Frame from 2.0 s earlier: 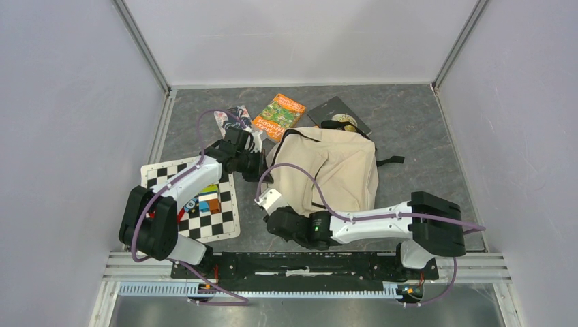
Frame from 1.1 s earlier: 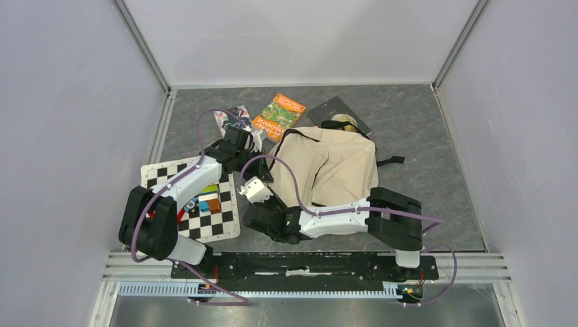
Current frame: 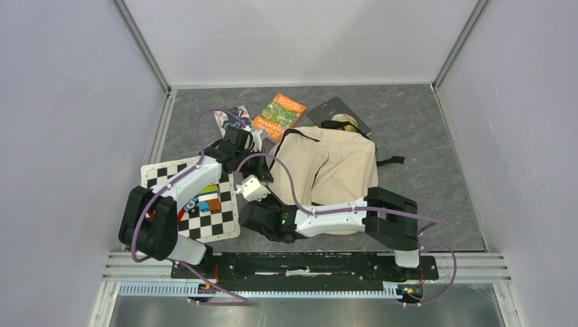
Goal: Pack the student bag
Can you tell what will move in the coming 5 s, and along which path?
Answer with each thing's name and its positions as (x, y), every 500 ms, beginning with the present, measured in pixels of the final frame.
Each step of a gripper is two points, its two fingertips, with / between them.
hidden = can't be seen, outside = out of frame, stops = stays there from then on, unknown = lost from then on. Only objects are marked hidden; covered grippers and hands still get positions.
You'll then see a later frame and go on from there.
robot's left gripper: (272, 180)/(272, 180) (272, 180)/(272, 180) (272, 180)/(272, 180) (272, 179)/(272, 179) (273, 178)/(273, 178) (273, 177)/(273, 177) (273, 177)/(273, 177) (263, 176)/(275, 177) (255, 203)/(272, 201) (268, 212)/(278, 211) (272, 208)/(282, 209)
robot's right gripper: (269, 198)/(274, 194) (267, 203)/(272, 199) (265, 214)/(272, 210) (261, 206)/(273, 202) (271, 198)/(276, 197) (276, 195)/(276, 195) (274, 206)/(274, 206) (285, 217)/(285, 217) (291, 214)/(292, 214) stops

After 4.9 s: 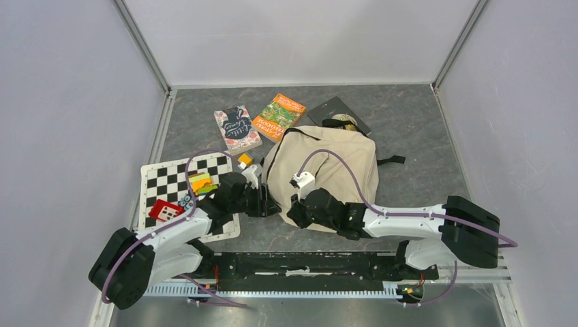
robot's left gripper: (271, 208)/(281, 209) (269, 205)/(281, 207) (274, 203)/(285, 205) (276, 204)/(286, 207) (277, 206)/(287, 209) (261, 195)/(279, 196) (262, 189)/(274, 187) (265, 190)/(273, 189) (272, 188)/(273, 188) stops
robot's right gripper: (288, 213)/(289, 212) (289, 214)/(289, 214) (288, 215)/(289, 215) (288, 216)/(289, 215) (292, 214)/(295, 212) (288, 203)/(297, 198) (277, 212)/(284, 206) (277, 208)/(284, 203) (277, 204)/(279, 202) (279, 202)/(279, 202) (288, 204)/(288, 204)

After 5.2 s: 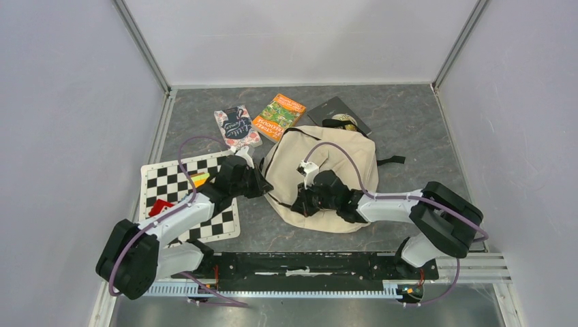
beige backpack: (323, 178) (323, 177) (320, 175) (317, 177) (313, 183) stops
robot's left gripper: (271, 186)/(271, 186) (269, 183)/(269, 183) (269, 183)/(269, 183) (277, 201)/(277, 201) (271, 219)/(279, 220) (249, 176)/(270, 176) (225, 156)/(249, 152) (218, 158)/(242, 154) (219, 160)/(244, 155) (224, 160)/(248, 156) (243, 176)/(263, 170)
robot's right gripper: (292, 207)/(292, 207) (303, 217)/(303, 217) (320, 213)/(320, 213) (331, 206)/(331, 206) (334, 216)/(334, 216) (319, 209)/(333, 198) (276, 208)/(287, 199) (263, 209)/(272, 201) (269, 206)/(272, 202) (275, 200)/(277, 198) (315, 168)/(318, 167)

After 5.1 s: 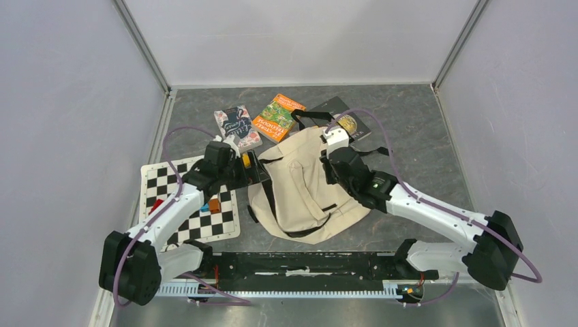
robot's left gripper: (249, 182)/(268, 176) (257, 184)/(276, 178) (239, 181)/(260, 175) (235, 184)/(256, 177) (237, 185)/(258, 178) (246, 185)/(265, 180) (256, 194)/(270, 191) (256, 193)/(256, 193) (252, 189)/(252, 189) (251, 206)/(256, 204) (241, 179)/(262, 175)
robot's right gripper: (324, 165)/(326, 164) (328, 176)/(334, 173) (275, 211)/(287, 199) (265, 210)/(275, 200) (273, 203)/(276, 200) (284, 196)/(284, 196) (307, 183)/(307, 183) (357, 163)/(357, 163) (384, 159)/(384, 159) (365, 181)/(367, 180) (347, 172)/(369, 164)

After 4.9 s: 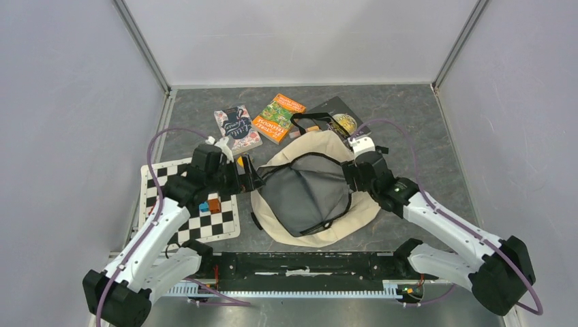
floral Little Women book: (238, 129) (238, 129) (238, 129) (238, 129) (239, 128) (240, 127) (237, 119) (240, 119) (258, 134) (287, 163) (292, 161)
robot's left gripper: (242, 187)/(263, 183) (243, 174)/(264, 170) (224, 150)/(244, 140) (218, 137)/(232, 126) (226, 137)/(234, 131) (231, 129)/(231, 129) (225, 118)/(225, 118) (220, 119)/(220, 119) (257, 141)/(257, 141) (273, 163)/(273, 163) (274, 158)/(274, 158)
robot's right gripper: (351, 178)/(371, 171) (340, 173)/(360, 164) (357, 188)/(357, 188) (354, 190)/(354, 190) (351, 192)/(351, 192) (351, 192)/(352, 192) (341, 195)/(360, 186) (331, 179)/(354, 168) (319, 169)/(340, 157) (311, 165)/(327, 156) (301, 175)/(310, 169)

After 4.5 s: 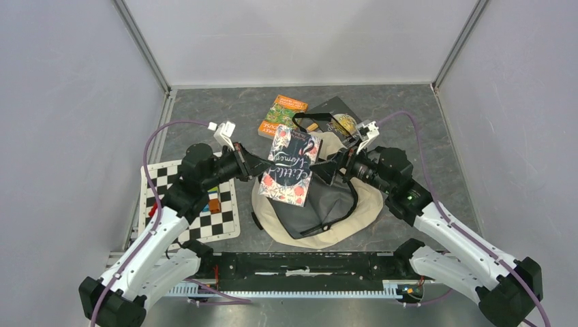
floral Little Women book: (290, 165) (293, 161) (300, 162) (303, 165) (296, 172) (292, 180) (284, 186) (282, 192) (284, 191) (285, 192) (284, 200)
robot's left gripper: (273, 162)/(273, 162) (275, 159)/(275, 159) (270, 159)/(279, 160) (273, 164)/(285, 168) (283, 169)/(287, 179) (285, 177)/(286, 178) (276, 180)/(278, 181) (274, 189)/(277, 188) (276, 189)/(279, 187) (278, 190)/(281, 188) (276, 198)/(279, 195)
robot's right gripper: (311, 166)/(326, 157) (300, 175)/(309, 169) (304, 172)/(306, 171) (310, 177)/(312, 174) (305, 185)/(305, 181) (302, 188)/(303, 184) (321, 165)/(343, 153) (341, 177)/(360, 170) (337, 178)/(347, 173) (337, 180)/(339, 179) (335, 160)/(335, 160)

